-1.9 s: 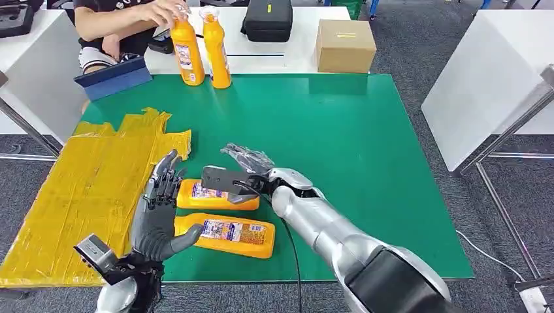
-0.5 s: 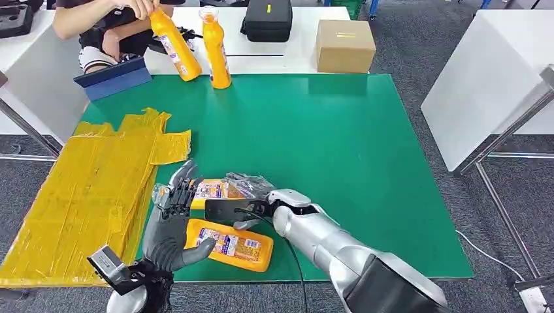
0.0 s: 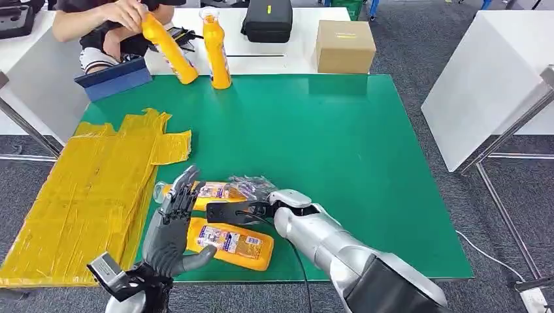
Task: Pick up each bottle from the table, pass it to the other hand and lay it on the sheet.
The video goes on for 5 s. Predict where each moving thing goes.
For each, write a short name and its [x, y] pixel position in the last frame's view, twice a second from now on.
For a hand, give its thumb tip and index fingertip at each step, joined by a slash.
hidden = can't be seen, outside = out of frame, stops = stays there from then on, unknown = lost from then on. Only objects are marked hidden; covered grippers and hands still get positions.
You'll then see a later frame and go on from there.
orange detergent bottle: [209, 195] [212, 206] [213, 212] [215, 211] [218, 213] [242, 216] [261, 218] stops
orange detergent bottle: [218, 241] [216, 245] [216, 247] [216, 247] [216, 247] [216, 244] [216, 244] [214, 256] [215, 256] [211, 264] [220, 249]
orange detergent bottle: [169, 47] [129, 87] [113, 137] [133, 156] [142, 156] [150, 132] [150, 95] [124, 25] [107, 25] [112, 11] [106, 14]
left robot hand: [214, 248]/[196, 167] [213, 246]/[193, 164] [212, 242]/[192, 159] [212, 240]/[190, 159] [212, 250]/[187, 165] [214, 246]/[189, 162] [214, 242]/[190, 158] [214, 240]/[190, 156] [214, 242]/[188, 160] [203, 253]/[171, 173] [197, 255]/[164, 175]
right robot hand: [238, 222]/[228, 181] [237, 214]/[233, 183] [235, 208]/[235, 185] [230, 202]/[236, 160] [212, 196]/[207, 152] [214, 204]/[218, 165] [219, 213]/[229, 178] [230, 223]/[238, 186] [234, 227]/[237, 186] [250, 242]/[246, 203] [282, 248]/[281, 214]
human hand on the left: [137, 27]/[146, 15] [101, 57]/[118, 47] [84, 99]/[108, 92] [107, 118]/[133, 110] [123, 118]/[145, 111] [121, 98]/[136, 87] [114, 69]/[122, 56] [86, 12]/[93, 7] [68, 12]/[77, 4] [68, 4]/[78, 0] [66, 7]/[74, 1]

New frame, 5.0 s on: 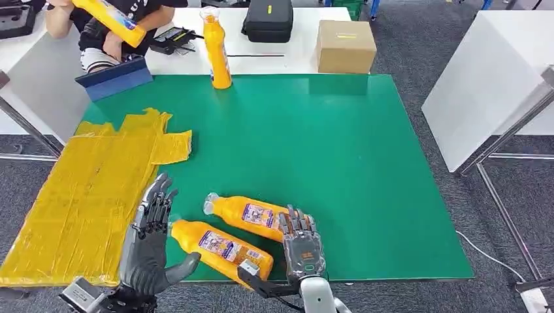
orange detergent bottle: [260, 218] [264, 210] [264, 211] [263, 211] [263, 211] [263, 211] [263, 211] [263, 212] [263, 212] [263, 210] [262, 207]
orange detergent bottle: [220, 249] [237, 241] [240, 243] [242, 245] stops
orange detergent bottle: [106, 14] [113, 16] [114, 20] [115, 24] [116, 24] [118, 23] [125, 26] [141, 31] stops
left robot hand: [197, 255]/[164, 175] [196, 255]/[165, 172] [194, 256]/[163, 174] [193, 256]/[161, 177] [191, 254]/[155, 177] [190, 251]/[155, 175] stops
right robot hand: [282, 248]/[281, 214] [309, 243]/[316, 201] [308, 235]/[315, 192] [306, 226]/[313, 180] [299, 213]/[306, 160] [295, 206]/[300, 156] [298, 198]/[302, 150] [289, 203]/[291, 154] [283, 213]/[283, 164] [285, 219]/[286, 171] [286, 224]/[288, 177]
human hand on the left: [66, 7]/[74, 1] [72, 9]/[81, 1] [74, 10]/[83, 3] [77, 11]/[86, 5] [79, 12]/[89, 6] [79, 11]/[89, 5] [90, 12]/[100, 7] [117, 12]/[127, 5] stops

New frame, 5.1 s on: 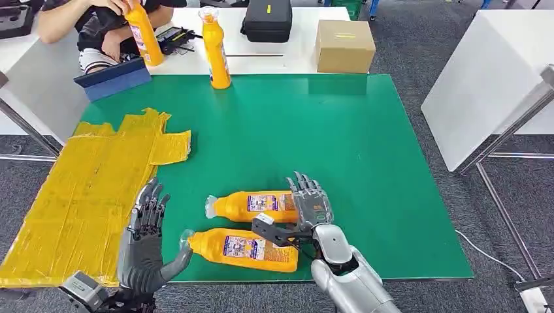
orange detergent bottle: [262, 207] [262, 207] [265, 198] [265, 194] [264, 194] [264, 195] [264, 193] [264, 188] [264, 182] [273, 152] [273, 133]
orange detergent bottle: [143, 30] [143, 30] [143, 30] [143, 30] [143, 30] [143, 30] [143, 30] [143, 30] [143, 30] [144, 23] [162, 30]
left robot hand: [189, 247]/[156, 178] [190, 247]/[158, 180] [193, 247]/[163, 177] [197, 246]/[167, 174] [200, 243]/[171, 171] [198, 244]/[168, 172] [197, 244]/[167, 173] [196, 243]/[166, 172] [196, 242]/[164, 172] [208, 235]/[179, 163] [231, 220]/[208, 147]
right robot hand: [286, 225]/[288, 179] [286, 225]/[288, 180] [290, 214]/[293, 170] [290, 207]/[296, 164] [285, 207]/[287, 167] [281, 210]/[278, 172] [280, 210]/[275, 174] [282, 204]/[279, 171] [284, 199]/[283, 169] [282, 184]/[296, 151] [272, 176]/[296, 141]
human hand on the left: [119, 12]/[130, 5] [119, 12]/[130, 5] [89, 18]/[96, 11] [88, 71]/[98, 68] [88, 70]/[98, 68] [90, 70]/[99, 67] [91, 67]/[99, 66] [92, 60]/[94, 63] [94, 54]/[90, 61] outside outside

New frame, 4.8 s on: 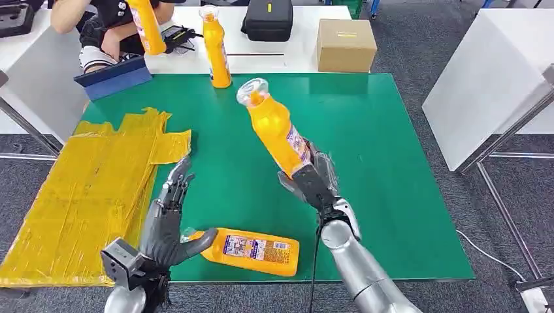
orange detergent bottle: [279, 133] [264, 132] [264, 132] [264, 132] [259, 135] [255, 137] [252, 139] [243, 140] [234, 143] [229, 148] [229, 146]
orange detergent bottle: [145, 18] [189, 47] stops
left robot hand: [215, 231]/[188, 157] [255, 205]/[239, 131] [257, 199]/[241, 126] [259, 194]/[243, 122] [258, 193]/[239, 122] [256, 196]/[233, 125] [256, 200]/[231, 130] [249, 196]/[220, 131] [236, 187]/[202, 131] [223, 181]/[186, 130] [224, 182]/[188, 128]
right robot hand: [280, 176]/[304, 141] [259, 176]/[285, 141] [256, 172]/[283, 139] [253, 170]/[280, 137] [249, 172]/[276, 137] [249, 170]/[274, 133] [249, 170]/[271, 130] [239, 171]/[262, 129] [231, 174]/[254, 129] [227, 178]/[247, 131] [230, 174]/[246, 129]

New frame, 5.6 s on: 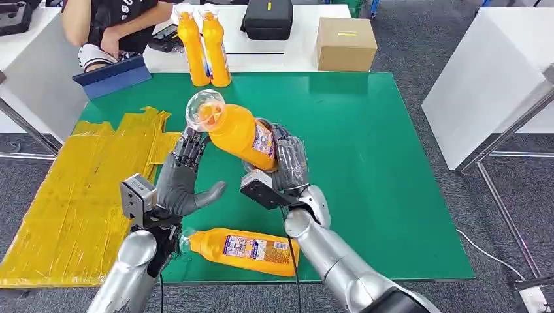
orange detergent bottle: [240, 136] [230, 137] [220, 138] [210, 139] [191, 140] [176, 145] [177, 152] [178, 159] [179, 165] stops
left robot hand: [224, 184]/[196, 123] [223, 180]/[197, 116] [222, 175]/[198, 108] [222, 170]/[200, 101] [220, 167]/[197, 99] [215, 166]/[190, 103] [212, 170]/[188, 107] [210, 174]/[185, 112] [208, 177]/[182, 117] [207, 177]/[180, 116] [205, 174]/[183, 127]
right robot hand: [244, 163]/[258, 121] [236, 166]/[249, 122] [229, 169]/[241, 123] [221, 172]/[232, 125] [210, 176]/[214, 124] [203, 180]/[203, 125] [203, 185]/[204, 133] [203, 191]/[205, 142] [203, 196]/[206, 150] stops
human hand on the left: outside outside outside outside [131, 4]/[142, 10] [90, 4]/[77, 3] outside outside outside outside outside

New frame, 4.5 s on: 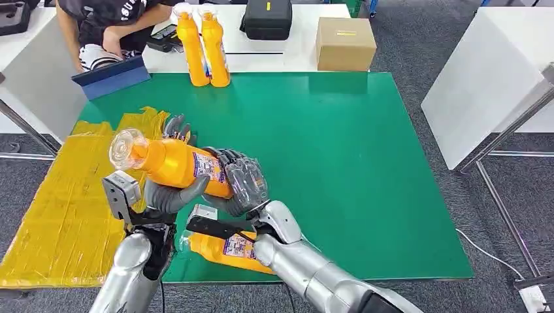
orange detergent bottle: [178, 165] [177, 165] [178, 164] [172, 158] [161, 149] [158, 142] [157, 139] [154, 143] [145, 146] [143, 149] [140, 152]
left robot hand: [207, 177]/[180, 116] [205, 174]/[183, 127] [204, 171]/[187, 133] [199, 163]/[179, 126] [184, 156]/[168, 118] [175, 161]/[179, 118] [171, 164]/[186, 122] [169, 164]/[182, 128] [161, 166]/[172, 131] [159, 168]/[170, 133] [156, 171]/[168, 136]
right robot hand: [203, 196]/[205, 150] [202, 196]/[205, 149] [201, 197]/[205, 146] [202, 203]/[211, 145] [224, 209]/[244, 149] [275, 208]/[310, 149] [312, 207]/[351, 149] [326, 208]/[355, 152] [329, 210]/[359, 154] stops

